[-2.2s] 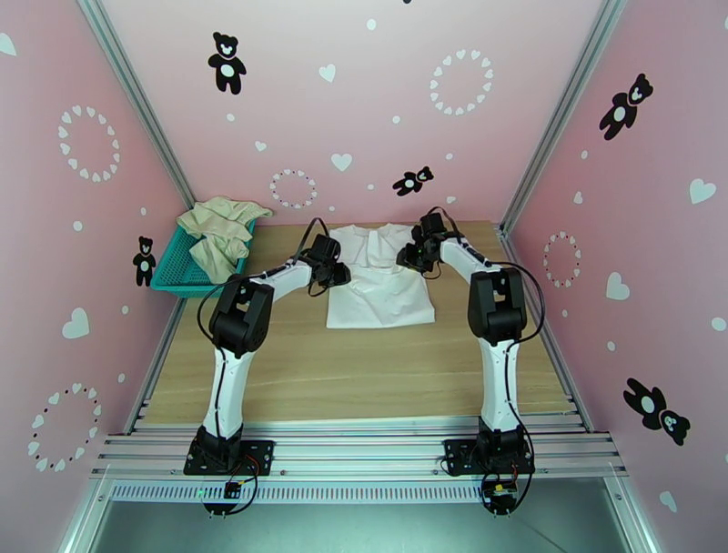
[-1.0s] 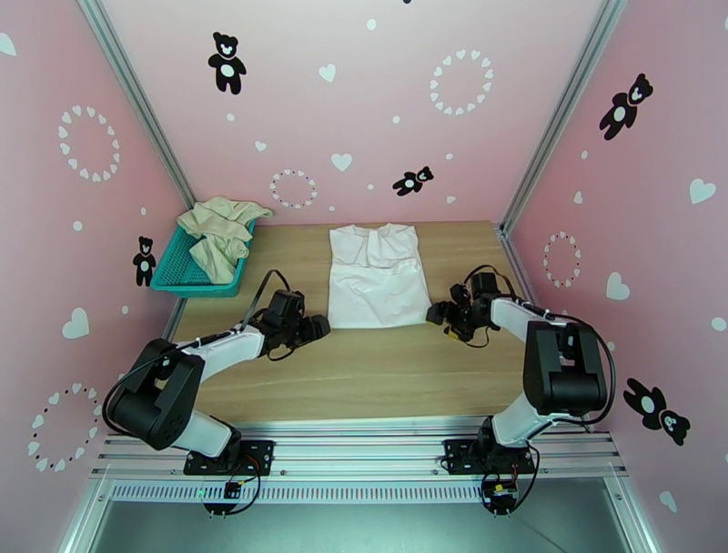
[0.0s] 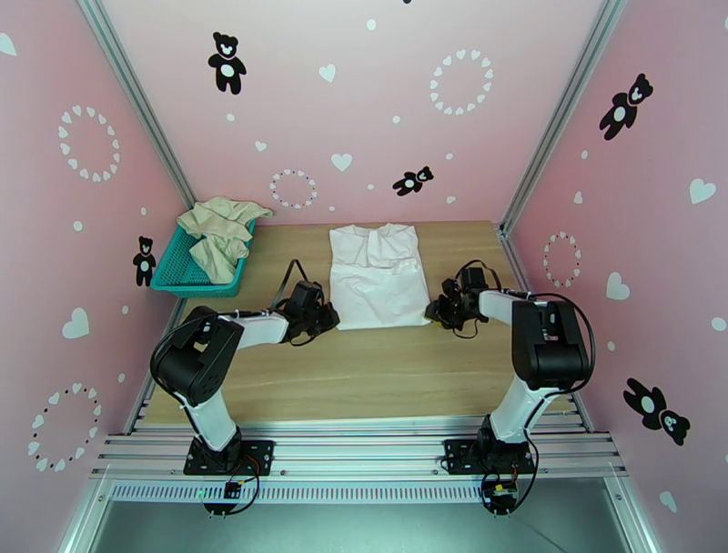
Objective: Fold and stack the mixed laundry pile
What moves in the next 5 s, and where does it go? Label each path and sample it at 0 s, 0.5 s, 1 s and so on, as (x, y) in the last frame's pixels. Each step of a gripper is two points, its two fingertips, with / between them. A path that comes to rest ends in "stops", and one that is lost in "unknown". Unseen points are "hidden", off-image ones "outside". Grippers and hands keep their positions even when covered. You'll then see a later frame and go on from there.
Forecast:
white t-shirt: (379, 279) (379, 290) (385, 303) (387, 291) (387, 284) (387, 283) stops
left gripper: (336, 319)/(337, 322) (329, 328)/(330, 331) (328, 323)/(329, 326) (336, 281)/(337, 284) (341, 258)/(342, 261) (337, 244)/(339, 254) (358, 244)/(359, 256) (361, 249)/(361, 261) (351, 247)/(352, 258) (347, 261)/(348, 274) (342, 271)/(342, 284)
right gripper: (428, 313)/(428, 316) (436, 330)/(435, 333) (449, 333)/(448, 337) (440, 281)/(439, 285) (433, 254)/(431, 257) (432, 244)/(429, 253) (420, 241)/(418, 253) (416, 246)/(413, 256) (417, 241)/(416, 253) (426, 261)/(424, 273) (424, 271)/(423, 280)

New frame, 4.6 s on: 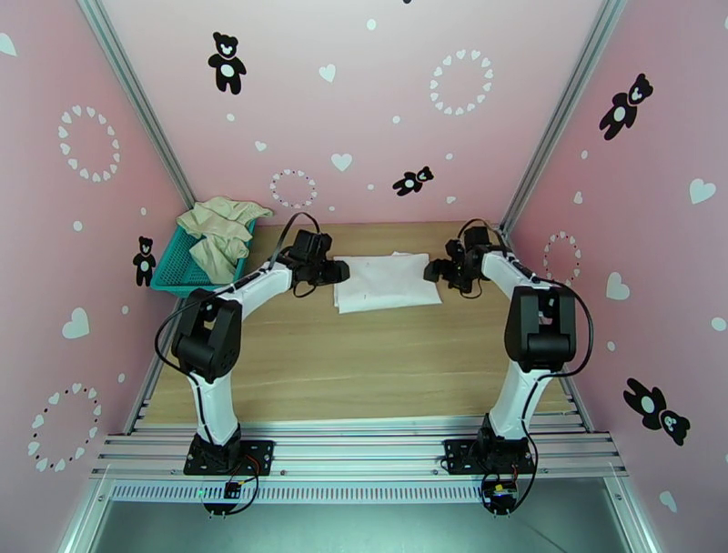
white t-shirt: (387, 283) (381, 280) (386, 273) (436, 255) (475, 255) (475, 255) (476, 254) (480, 247) stops
left gripper: (347, 265)/(347, 278) (341, 272)/(341, 285) (333, 276)/(333, 291) (330, 289)/(330, 303) (339, 290)/(339, 304) (341, 291)/(340, 305) (343, 289)/(342, 304) (343, 284)/(343, 298) (341, 277)/(341, 292) (325, 287)/(325, 302) (305, 292)/(305, 309)
right gripper: (428, 266)/(425, 279) (423, 273)/(423, 280) (428, 265)/(428, 270) (469, 241)/(469, 246) (502, 249)/(502, 254) (487, 252)/(485, 263) (472, 255)/(468, 269) (462, 250)/(459, 264) (460, 251)/(458, 264) (456, 280)/(455, 296) (445, 294)/(445, 310)

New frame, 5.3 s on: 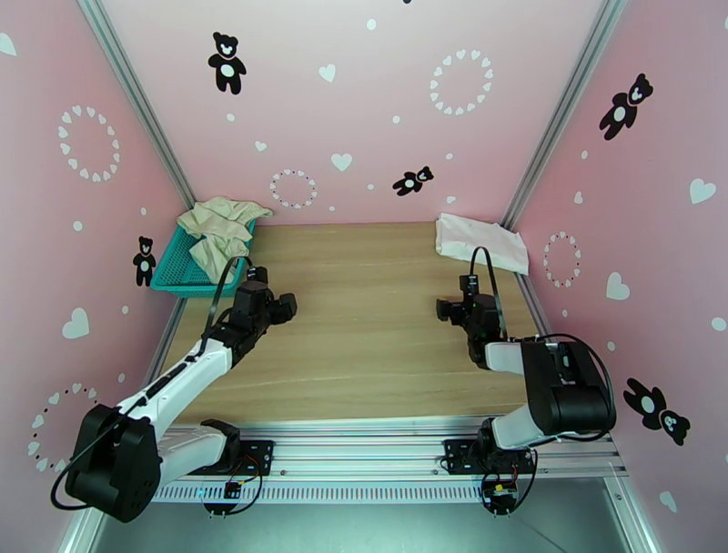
beige drawstring shorts: (221, 233) (221, 233) (221, 233) (221, 233) (221, 233) (238, 232) (315, 226) (348, 269) (380, 312) stops
left gripper: (292, 296)/(293, 313) (253, 311)/(257, 329) (257, 305)/(262, 323) (223, 253)/(232, 268) (223, 228)/(230, 239) (244, 231)/(246, 235) (317, 198)/(318, 204) (354, 248)/(350, 258) (390, 298)/(381, 313) (394, 315)/(391, 323) (397, 331)/(401, 333)
right gripper: (438, 302)/(439, 317) (438, 302)/(439, 317) (438, 302)/(439, 317) (435, 298)/(436, 314) (442, 287)/(443, 304) (444, 280)/(443, 297) (445, 271)/(442, 287) (445, 284)/(442, 300) (446, 297)/(441, 314) (451, 301)/(446, 318) (455, 305)/(451, 322)

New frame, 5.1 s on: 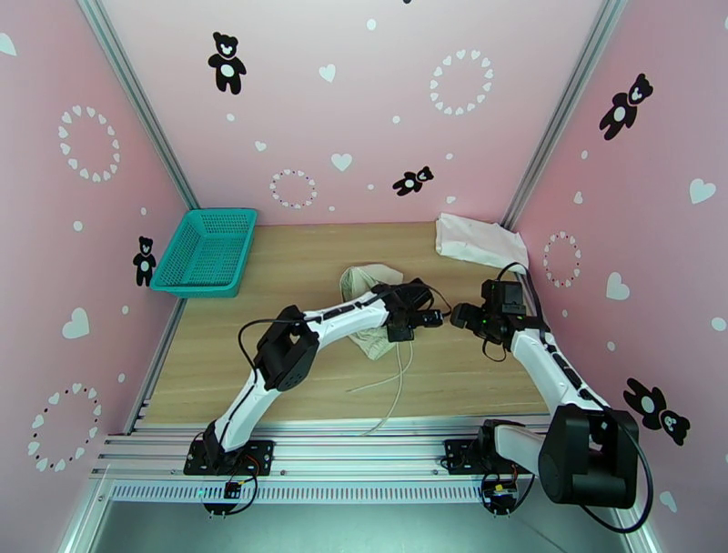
beige drawstring shorts: (377, 310) (388, 273) (385, 289) (381, 301) (361, 298) (328, 298) (299, 312) (315, 313) (326, 312) (336, 302) (378, 276)
left gripper: (398, 335)/(403, 335) (392, 226)/(395, 230) (386, 231)/(388, 235) (378, 236)/(380, 239) (348, 236)/(349, 239) (309, 231)/(310, 236) (287, 216)/(288, 221) (302, 225)/(303, 229) (311, 229)/(312, 234) (315, 226)/(316, 231) (340, 229)/(340, 234)
right gripper: (456, 306)/(452, 323) (440, 304)/(437, 321) (422, 322)/(422, 341) (396, 338)/(400, 359) (381, 306)/(386, 328) (390, 251)/(394, 276) (381, 238)/(385, 262) (361, 302)/(368, 324) (344, 337)/(350, 352) (365, 306)/(367, 312) (453, 229)/(453, 235)

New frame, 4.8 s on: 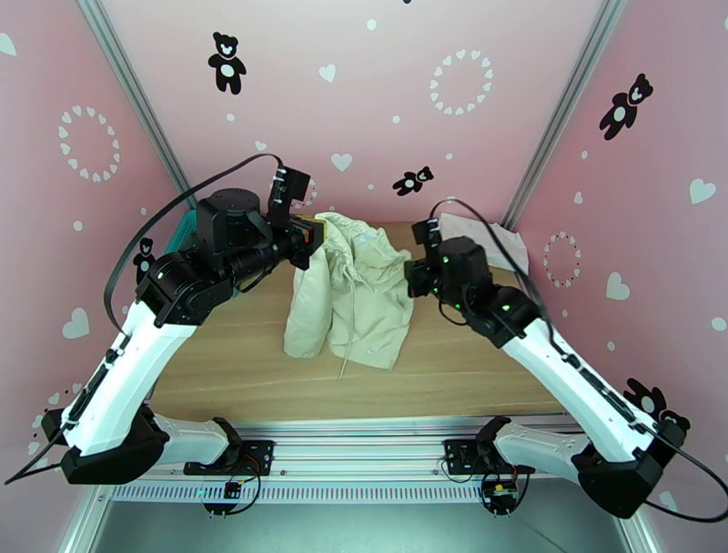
beige drawstring shorts: (350, 290) (403, 271) (391, 310) (371, 320) (371, 320) (374, 316) (379, 312) (383, 307) (382, 307) (377, 309) (372, 314)
left gripper: (321, 224)/(322, 229) (350, 244)/(350, 249) (312, 283)/(313, 288) (298, 296)/(299, 300) (300, 295)/(301, 299) (305, 300)/(306, 304) (310, 306)/(311, 310) (315, 312)/(316, 315) (313, 313)/(314, 317) (306, 323)/(307, 327) (307, 338)/(308, 343)
right gripper: (407, 269)/(408, 274) (480, 193)/(479, 199) (394, 215)/(395, 221) (373, 263)/(373, 277) (389, 353)/(391, 371) (407, 356)/(408, 374) (426, 337)/(425, 355) (445, 319)/(441, 336) (429, 356)/(426, 368) (432, 349)/(430, 356) (448, 339)/(444, 354)

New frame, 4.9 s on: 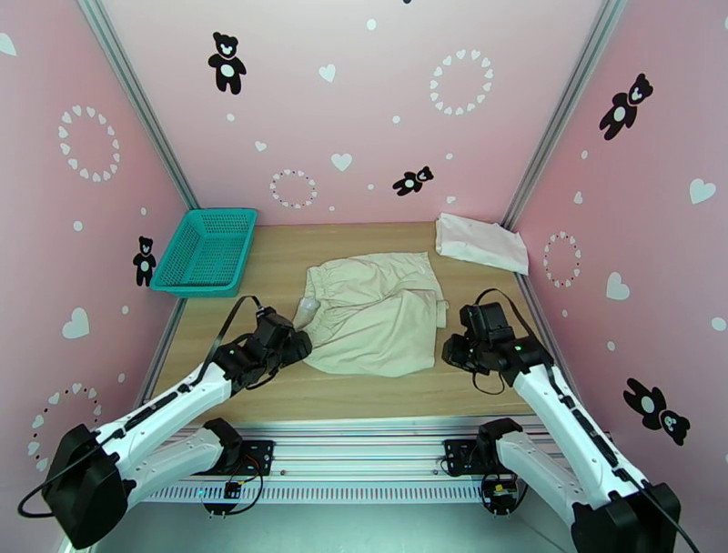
beige drawstring shorts: (372, 315) (373, 308) (373, 300) (374, 292) (371, 258) (379, 219) (382, 234) (364, 296) stops
left gripper: (307, 341)/(308, 346) (308, 325)/(309, 330) (309, 310)/(310, 314) (309, 294)/(311, 298) (315, 212)/(316, 216) (313, 170)/(314, 175) (312, 244)/(312, 253) (326, 336)/(325, 352) (332, 332)/(333, 348) (332, 340)/(333, 349) (331, 336)/(332, 340)
right gripper: (448, 342)/(444, 358) (450, 324)/(446, 336) (451, 305)/(449, 313) (453, 286)/(452, 290) (467, 221)/(466, 226) (480, 183)/(478, 189) (469, 246)/(467, 256) (442, 330)/(439, 347) (439, 314)/(436, 330) (442, 323)/(438, 336) (443, 312)/(441, 320)

